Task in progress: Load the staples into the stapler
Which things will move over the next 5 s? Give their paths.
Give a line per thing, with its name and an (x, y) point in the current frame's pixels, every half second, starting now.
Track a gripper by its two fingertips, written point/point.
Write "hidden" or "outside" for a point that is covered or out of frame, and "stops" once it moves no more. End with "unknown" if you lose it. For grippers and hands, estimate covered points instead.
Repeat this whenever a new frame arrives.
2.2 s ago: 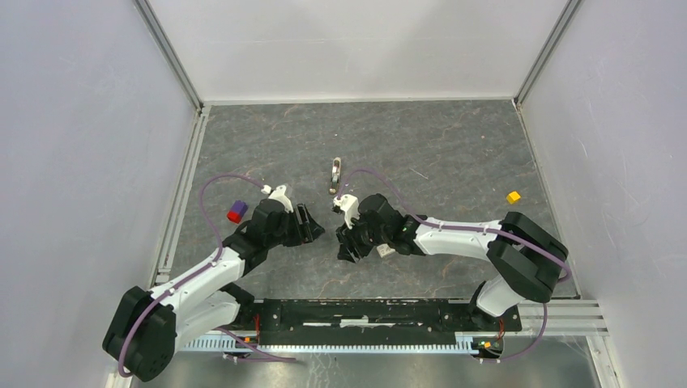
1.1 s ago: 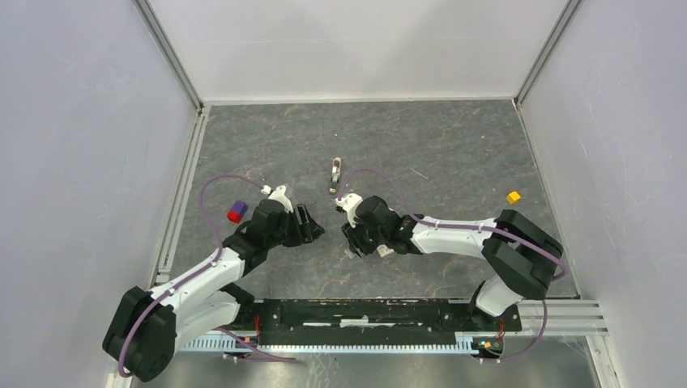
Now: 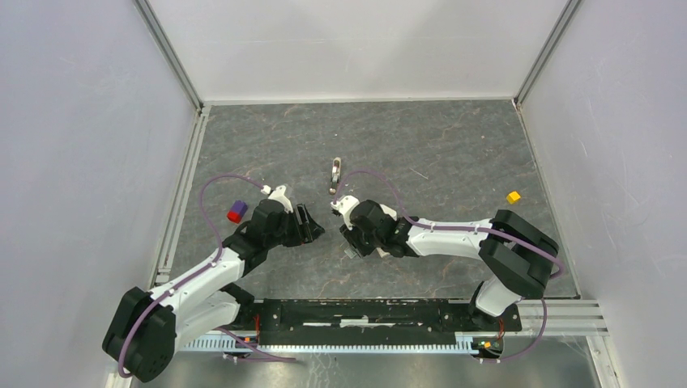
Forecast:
robot's left gripper: (307, 233)/(323, 230) (306, 232)/(323, 229) (306, 232)/(323, 229) (306, 227)/(322, 223) (309, 194)/(321, 188) (317, 183)/(324, 179) (330, 183)/(334, 181) (330, 190)/(336, 186) (287, 170)/(312, 161) (253, 189)/(283, 189) (253, 192)/(283, 191)
robot's right gripper: (352, 246)/(356, 241) (351, 247)/(356, 242) (353, 247)/(357, 243) (354, 246)/(356, 244) (354, 237)/(356, 235) (361, 224)/(363, 222) (369, 208)/(371, 207) (360, 194)/(363, 192) (350, 178)/(353, 176) stops

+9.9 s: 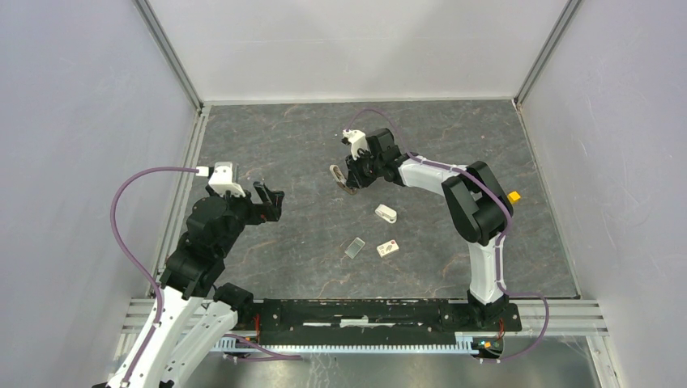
robot's left gripper: (251, 192)/(281, 191) (251, 192)/(281, 191) (251, 192)/(281, 191) (251, 192)/(281, 191) (251, 192)/(281, 191) (251, 192)/(281, 191) (251, 192)/(281, 191) (273, 194)/(299, 190) (282, 192)/(297, 181) (287, 196)/(298, 186) (288, 197)/(298, 189)

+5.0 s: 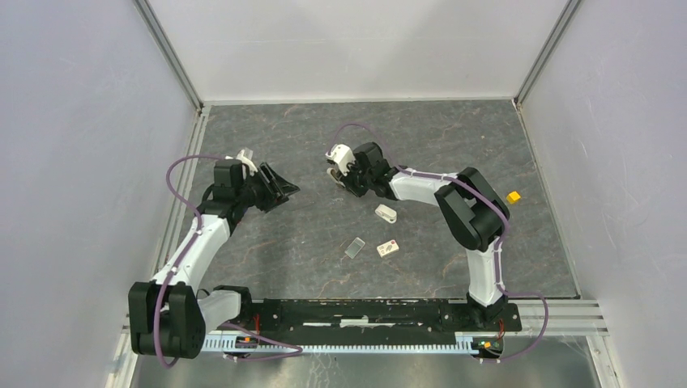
small beige stapler: (340, 180) (335, 202) (329, 211) (329, 212) (331, 213) stops
robot's left gripper: (288, 197)/(298, 189) (296, 207)/(301, 201) (309, 207)/(312, 204) (320, 210)/(323, 207) (325, 210)/(328, 207) stops
robot's right gripper: (347, 188)/(350, 185) (343, 209)/(345, 206) (336, 218)/(338, 215) (336, 219)/(337, 216) (334, 222)/(338, 215) (336, 223)/(344, 211) (341, 213)/(347, 206) (338, 212)/(343, 207) (341, 216)/(344, 213) stops

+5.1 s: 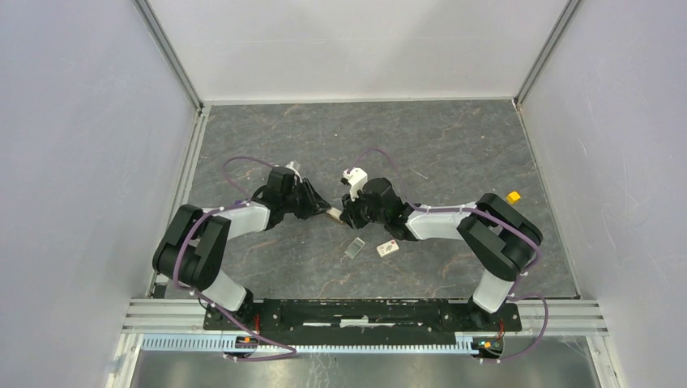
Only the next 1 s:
robot's left gripper: (326, 209)/(330, 206) (315, 185)/(325, 182) (278, 165)/(305, 165)
robot's right gripper: (342, 216)/(346, 212) (346, 211)/(355, 203) (378, 187)/(406, 169)

